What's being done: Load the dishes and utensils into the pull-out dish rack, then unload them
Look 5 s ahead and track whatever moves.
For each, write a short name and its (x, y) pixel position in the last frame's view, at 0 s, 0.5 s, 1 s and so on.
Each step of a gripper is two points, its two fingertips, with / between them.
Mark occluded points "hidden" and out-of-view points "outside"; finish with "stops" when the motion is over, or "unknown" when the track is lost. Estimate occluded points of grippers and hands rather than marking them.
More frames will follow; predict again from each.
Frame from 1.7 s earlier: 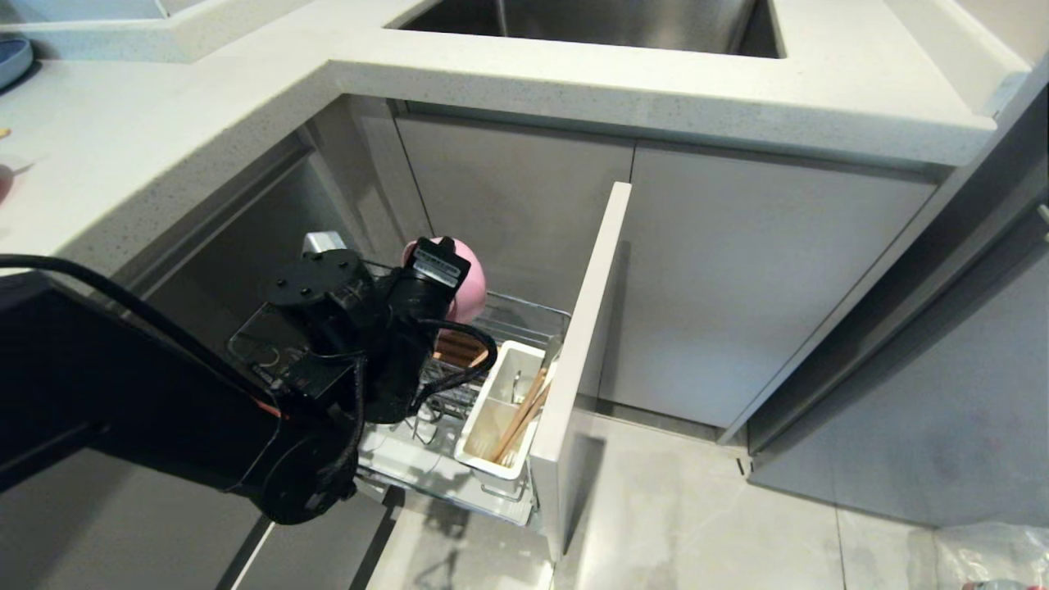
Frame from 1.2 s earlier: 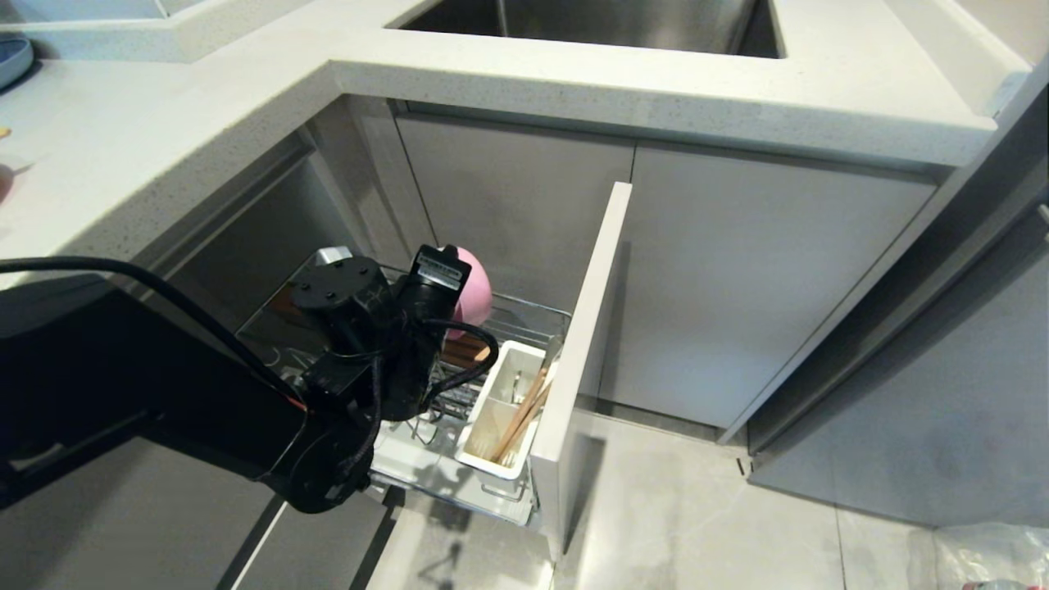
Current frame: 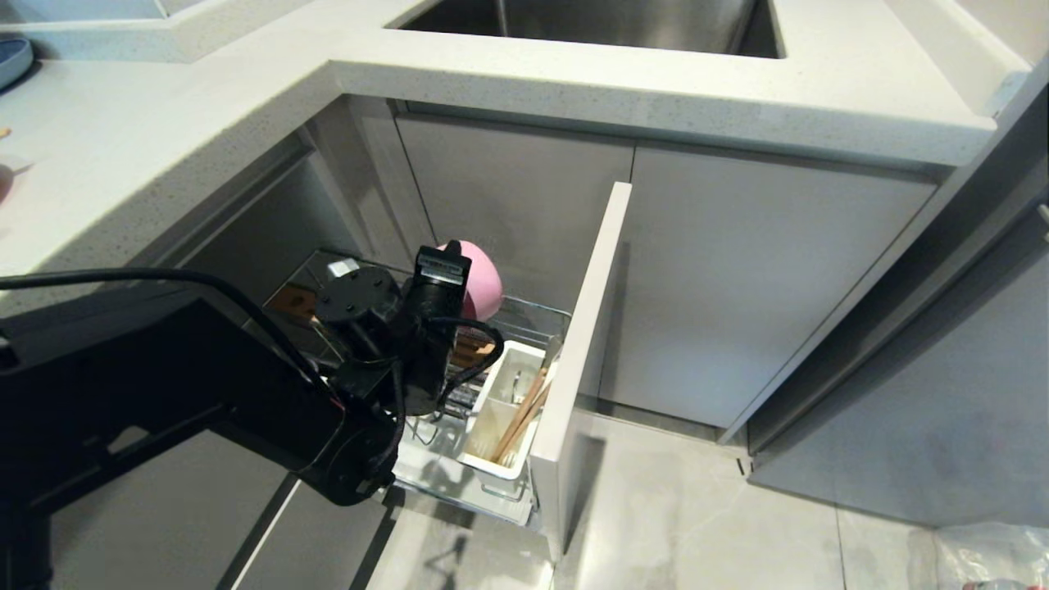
pink bowl: (461, 282) (464, 288) (468, 296) (468, 300) stops
robot's left gripper: (456, 243)/(456, 241) (459, 252)/(459, 250) (463, 259)/(464, 257) (466, 264)/(467, 262) (467, 271)/(468, 270) (462, 278)/(468, 261) (452, 285)/(470, 243) (447, 295)/(481, 245) (437, 265)/(466, 223) (428, 200)/(429, 199) (407, 133)/(409, 132)

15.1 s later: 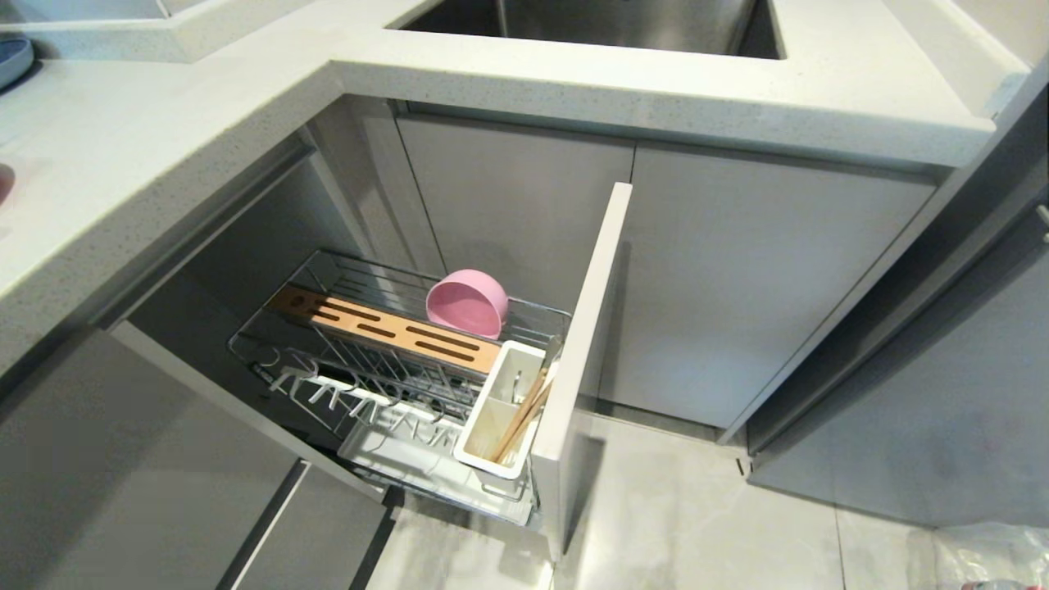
wooden chopstick: hidden hidden hidden hidden (136, 393) (185, 419) (296, 413) (379, 424) (414, 437) (452, 443) (464, 446)
robot's left gripper: outside outside outside (86, 327)/(88, 326) (152, 406)/(156, 406) (249, 429)/(254, 430) (381, 418)/(386, 419) (426, 428)/(431, 429) (452, 446)/(457, 447) (472, 452)/(476, 453) (478, 454)/(482, 455)

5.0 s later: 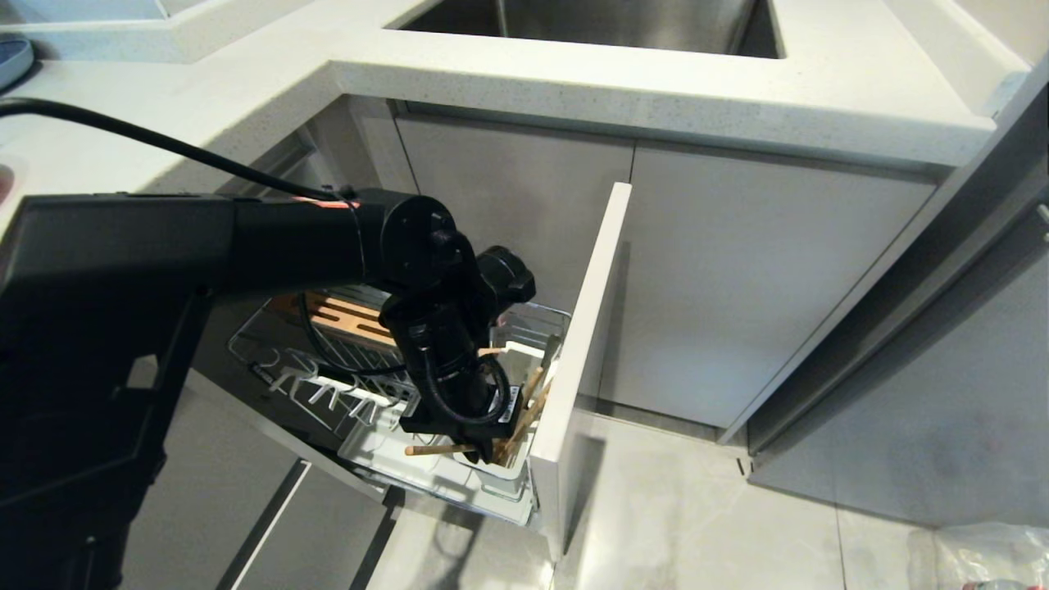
wooden chopstick: (464, 446) (502, 449) (503, 442) stops
robot's left gripper: (478, 454)/(482, 455) (459, 452)/(503, 457) (445, 448)/(514, 455) (424, 421)/(510, 427) (399, 379)/(449, 380) (342, 292)/(344, 291) (139, 163)/(141, 162) outside outside outside outside

